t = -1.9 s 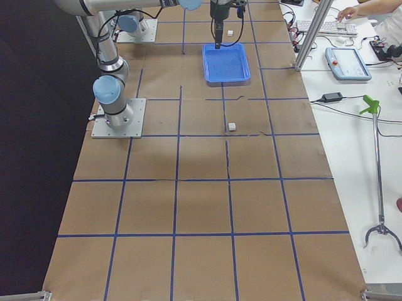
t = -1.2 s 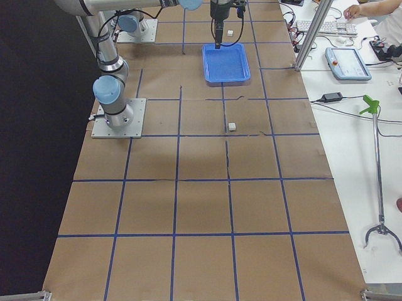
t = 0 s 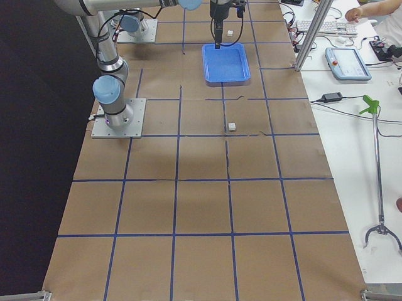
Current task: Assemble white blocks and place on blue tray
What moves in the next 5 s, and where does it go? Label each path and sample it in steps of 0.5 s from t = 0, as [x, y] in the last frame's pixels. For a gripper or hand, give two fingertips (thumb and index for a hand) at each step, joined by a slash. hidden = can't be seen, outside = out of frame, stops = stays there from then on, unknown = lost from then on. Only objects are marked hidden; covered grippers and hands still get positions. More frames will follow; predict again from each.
small white block: [230, 33] hidden hidden hidden hidden hidden hidden hidden [226, 45] [223, 54] [221, 59]
robot's left gripper: outside/[224, 8] [233, 15]/[233, 23] [235, 24]/[234, 31] [230, 30]/[229, 37] [229, 32]/[228, 39] [230, 34]/[229, 37] [231, 33]/[230, 35] [229, 38]/[227, 40] [227, 45]/[222, 46] [224, 54]/[219, 54] [224, 61]/[219, 61]
robot's right gripper: [218, 36]/[218, 49] [218, 36]/[218, 49] [217, 37]/[222, 49] [217, 42]/[230, 51] [224, 49]/[243, 53] [232, 59]/[251, 60] [235, 76]/[254, 76] [228, 102]/[246, 102] [215, 118]/[233, 117] [219, 124]/[236, 121] [222, 128]/[238, 126]

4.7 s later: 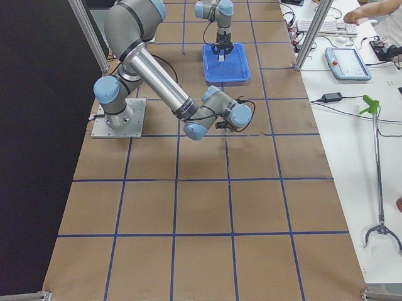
human hand: [349, 21]/[345, 22] [349, 21]/[345, 22] [349, 21]/[345, 22] [354, 17]/[350, 18] [362, 11]/[357, 13] [370, 5]/[364, 7] outside outside outside outside outside
robot's left gripper: [223, 58]/[218, 58] [226, 61]/[217, 61] [231, 54]/[217, 55] [228, 34]/[213, 36] [221, 9]/[207, 12] outside/[211, 4] outside/[211, 1] outside outside stops
robot's right gripper: [221, 126]/[238, 124] [221, 128]/[238, 127] [222, 125]/[239, 124] [224, 126]/[237, 125] [228, 126]/[235, 126] [233, 120]/[240, 119] [234, 86]/[241, 85] [229, 60]/[235, 59] [223, 57]/[228, 57] [221, 62]/[227, 62] [220, 64]/[226, 64]

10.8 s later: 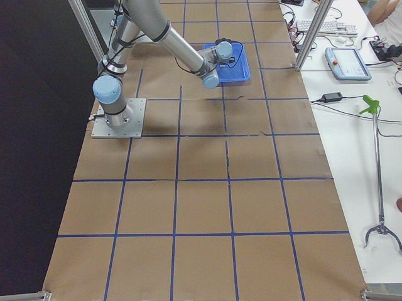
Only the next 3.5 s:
robot's right gripper: [219, 63]/[225, 63] [218, 63]/[226, 63] [218, 63]/[227, 63] [217, 60]/[232, 61] [216, 59]/[231, 63] [219, 60]/[234, 67] [222, 52]/[232, 63] [222, 40]/[228, 52]

